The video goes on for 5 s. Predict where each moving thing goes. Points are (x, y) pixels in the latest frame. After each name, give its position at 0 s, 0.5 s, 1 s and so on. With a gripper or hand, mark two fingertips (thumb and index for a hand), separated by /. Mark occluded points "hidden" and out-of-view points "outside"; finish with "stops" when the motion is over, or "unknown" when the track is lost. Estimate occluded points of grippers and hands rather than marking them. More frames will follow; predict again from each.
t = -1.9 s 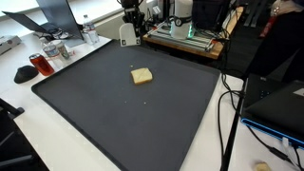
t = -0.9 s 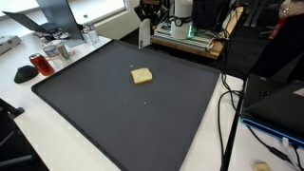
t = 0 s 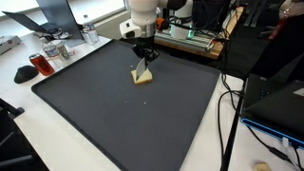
white dough scraper: (141, 68) (135, 74) (135, 74) (135, 74) (135, 75) (136, 75) (137, 76) (138, 77) (137, 78) stops
human hand: outside outside outside outside outside outside outside outside (298, 29)/(302, 26) (294, 25)/(301, 22) (292, 19)/(299, 16)
gripper: (145, 65)/(146, 65) (140, 69)/(141, 70) (140, 70)/(140, 71) (140, 70)/(140, 71) (140, 70)/(141, 70) (141, 70)/(141, 70) (142, 70)/(142, 70) (141, 71)/(142, 71) (141, 72)/(141, 73) (139, 74)/(139, 75) (139, 74)/(139, 75)

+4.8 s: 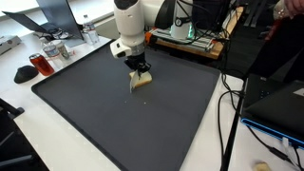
white dough scraper: (135, 80) (136, 79) (139, 72) (141, 68) (141, 68) (138, 72) (131, 79) (126, 82) (127, 66) (132, 48) (146, 41)
slice of bread: (141, 79) (141, 78) (143, 73) (145, 69) stops
gripper: (139, 75)/(139, 75) (139, 73)/(140, 73) (142, 67)/(143, 68) (145, 62)/(146, 62) (145, 62)/(146, 62) (143, 66)/(143, 66) (137, 74)/(138, 74) (132, 77)/(133, 78) (133, 61)/(134, 61) (138, 44)/(138, 45) (151, 36)/(152, 37)

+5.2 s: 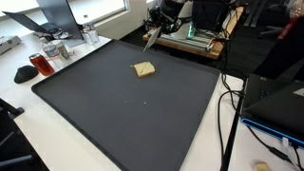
white dough scraper: (152, 39) (156, 47) (160, 54) (157, 61) (138, 66) (125, 68) (118, 64) (116, 54) (120, 44) (125, 38) (126, 36)
gripper: (157, 36)/(158, 36) (165, 40)/(166, 41) (169, 50)/(170, 50) (163, 59)/(163, 59) (146, 64)/(147, 65) (133, 66)/(133, 66) (127, 63)/(127, 64) (124, 54)/(125, 54) (129, 45)/(129, 45) (136, 41)/(136, 41) (136, 40)/(136, 40)

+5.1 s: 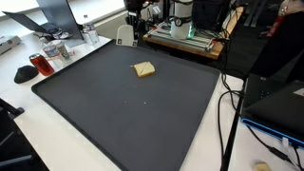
white dough scraper: (126, 36) (133, 33) (141, 38) (150, 45) (156, 53) (153, 58) (151, 63) (150, 66) (149, 68) stops
gripper: (135, 39)/(136, 39) (141, 36)/(141, 36) (154, 36)/(154, 37) (161, 41)/(161, 41) (162, 51)/(163, 52) (159, 56)/(160, 56) (156, 59)/(157, 60) (155, 62)/(155, 62) stops

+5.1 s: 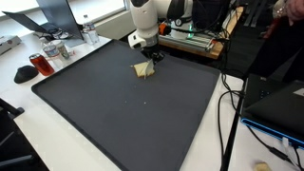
white dough scraper: (149, 68) (147, 71) (146, 72) (145, 74) (146, 72) (148, 70) (150, 69) (152, 69) (151, 68) (146, 62) (148, 55)
gripper: (154, 64)/(154, 64) (151, 66)/(152, 66) (149, 68)/(150, 68) (149, 68)/(150, 68) (150, 67)/(151, 67) (152, 65)/(152, 65) (154, 64)/(154, 64) (155, 64)/(155, 64) (154, 63)/(155, 63) (149, 58)/(150, 58) (153, 51)/(153, 51)

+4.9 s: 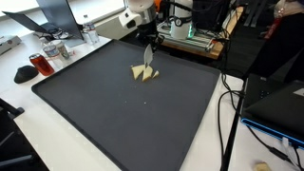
white dough scraper: (148, 56) (149, 52) (152, 50) (158, 52) (161, 61) (160, 69) (153, 73) (148, 69) (144, 60) (146, 48) (148, 43)
gripper: (152, 51)/(153, 52) (155, 48)/(155, 48) (158, 46)/(159, 47) (167, 49)/(168, 49) (171, 58)/(171, 58) (167, 66)/(167, 67) (160, 70)/(160, 71) (157, 69)/(157, 70) (154, 61)/(155, 62) (155, 51)/(156, 52) (157, 46)/(158, 46)

